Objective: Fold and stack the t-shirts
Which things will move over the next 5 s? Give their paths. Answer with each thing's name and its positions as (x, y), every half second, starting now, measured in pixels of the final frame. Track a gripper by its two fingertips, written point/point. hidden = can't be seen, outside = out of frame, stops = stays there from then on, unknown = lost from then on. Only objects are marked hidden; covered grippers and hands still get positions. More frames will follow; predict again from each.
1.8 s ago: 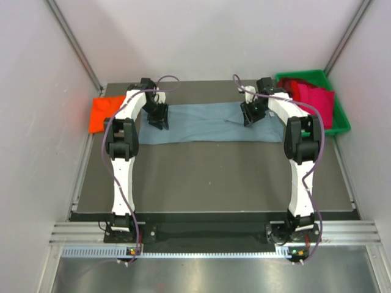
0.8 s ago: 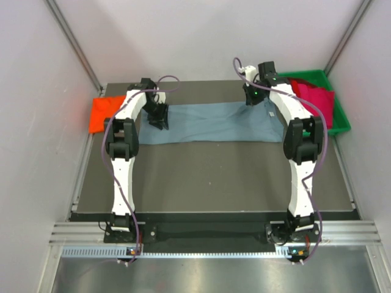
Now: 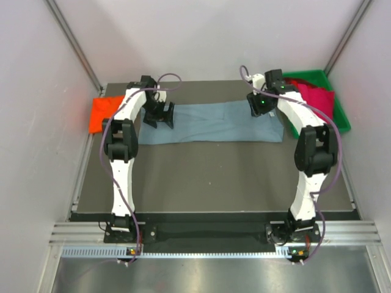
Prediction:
grey-blue t-shirt: (213, 122) (213, 122) (213, 122) (212, 122) (213, 125) (212, 128) (209, 130) stops
robot's left gripper: (157, 128)/(172, 128) (141, 125)/(157, 125) (136, 129)/(150, 129) (146, 129)/(146, 129) (148, 143)/(148, 143) (157, 158)/(157, 158) (150, 164)/(162, 164) (145, 148)/(156, 148) (143, 148)/(153, 147) (142, 149)/(149, 149) (146, 151)/(146, 151)
robot's right gripper: (253, 115)/(260, 111) (259, 126)/(267, 124) (271, 129)/(279, 128) (277, 130)/(278, 130) (276, 120)/(276, 120) (270, 107)/(271, 107) (259, 100)/(266, 99) (267, 97)/(277, 96) (262, 119)/(272, 119) (263, 117)/(272, 117) (263, 113)/(269, 114)

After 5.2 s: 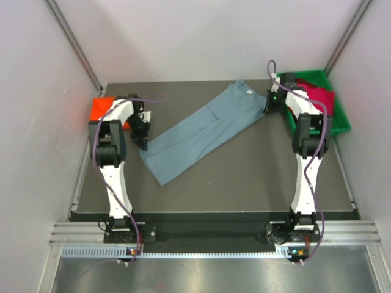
grey-blue t-shirt: (208, 131) (208, 136) (212, 138) (217, 141) stops
robot's left gripper: (146, 151)/(146, 151) (154, 167)/(154, 167) (169, 175)/(169, 175) (186, 184)/(186, 184) (190, 185)/(190, 185) (186, 155)/(193, 157) (155, 101)/(162, 100) (125, 47)/(138, 43) (133, 71)/(141, 61) (150, 130)/(157, 121) (176, 157)/(184, 149)
robot's right gripper: (265, 113)/(265, 113) (261, 104)/(261, 104) (257, 95)/(257, 95) (243, 91)/(243, 91) (253, 92)/(253, 92) (255, 89)/(268, 90) (257, 82)/(271, 82) (258, 90)/(275, 89) (259, 104)/(276, 104) (237, 119)/(253, 119) (233, 121)/(248, 121)

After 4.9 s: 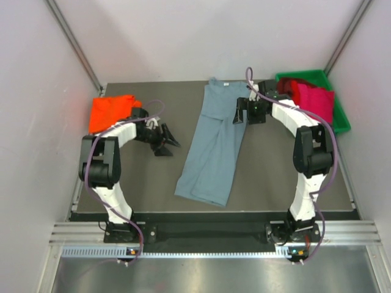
robot's left gripper: (173, 154)/(180, 146) (180, 155)/(187, 149) (175, 166)/(183, 161) (175, 178)/(180, 175) (183, 187)/(183, 187) (192, 192)/(192, 192) (185, 178)/(198, 176) (177, 181)/(187, 178) (175, 185)/(185, 183) (174, 194)/(184, 191) (180, 197)/(190, 195)
robot's right gripper: (234, 123)/(249, 123) (236, 113)/(251, 113) (245, 103)/(258, 104) (246, 105)/(252, 105) (244, 104)/(248, 105) (238, 99)/(241, 100) (241, 103)/(252, 105) (239, 156)/(250, 158) (245, 189)/(256, 193) (239, 191)/(248, 195) (236, 191)/(243, 194)

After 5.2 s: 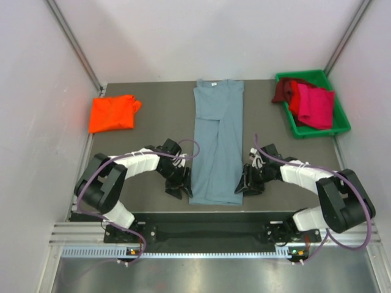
grey-blue t-shirt: (218, 142) (218, 142) (218, 142) (219, 140) (220, 135) (220, 128) (221, 120) (220, 115) stops
robot's left gripper: (182, 198)/(192, 197) (184, 201)/(195, 200) (192, 196)/(198, 195) (201, 192)/(201, 192) (196, 180)/(196, 180) (195, 165)/(195, 165) (204, 146)/(204, 146) (206, 119)/(206, 119) (201, 117)/(201, 117) (200, 118)/(200, 118) (194, 111)/(201, 112)
robot's right gripper: (236, 192)/(242, 194) (234, 193)/(237, 194) (236, 193)/(236, 193) (238, 191)/(238, 191) (246, 172)/(246, 172) (253, 162)/(253, 162) (249, 134)/(249, 134) (243, 114)/(244, 114) (238, 112)/(239, 112) (235, 110)/(235, 110) (233, 108)/(242, 109)

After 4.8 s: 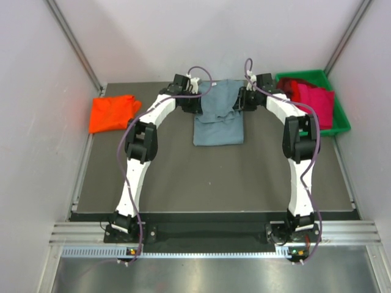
robot's left gripper: (198, 113)/(202, 114) (187, 103)/(195, 104) (195, 128)/(207, 128) (199, 136)/(212, 136) (200, 137)/(212, 136) (197, 138)/(210, 138) (183, 135)/(197, 133) (188, 140)/(199, 137) (190, 142)/(201, 138) (193, 143)/(201, 140) (197, 145)/(201, 143)
robot's right gripper: (233, 109)/(238, 110) (235, 101)/(243, 101) (221, 114)/(228, 114) (218, 119)/(224, 119) (216, 125)/(222, 125) (212, 102)/(219, 102) (228, 112)/(235, 112) (235, 133)/(242, 134) (240, 141)/(248, 142) (239, 140)/(246, 142) (238, 140)/(243, 141)

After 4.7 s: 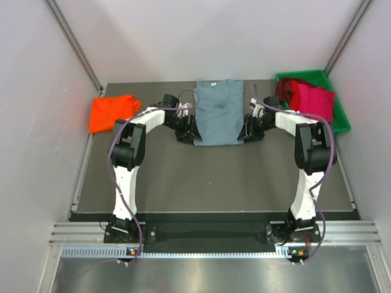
grey-blue t-shirt: (219, 113) (220, 114) (221, 116) (224, 121) (226, 126) (226, 124) (226, 121) (225, 118) stops
robot's left gripper: (194, 144)/(202, 140) (199, 145)/(199, 145) (197, 146)/(197, 146) (198, 140)/(198, 140) (202, 141)/(202, 141) (203, 128)/(203, 128) (206, 106)/(206, 106) (201, 108)/(212, 109) (194, 96)/(208, 97) (193, 112)/(206, 108) (194, 116)/(207, 114)
robot's right gripper: (238, 140)/(245, 141) (239, 141)/(242, 142) (242, 140)/(242, 140) (245, 146)/(245, 146) (248, 146)/(248, 146) (248, 129)/(248, 129) (244, 105)/(244, 105) (242, 107)/(242, 107) (244, 98)/(254, 98) (225, 101)/(232, 100) (220, 106)/(227, 106)

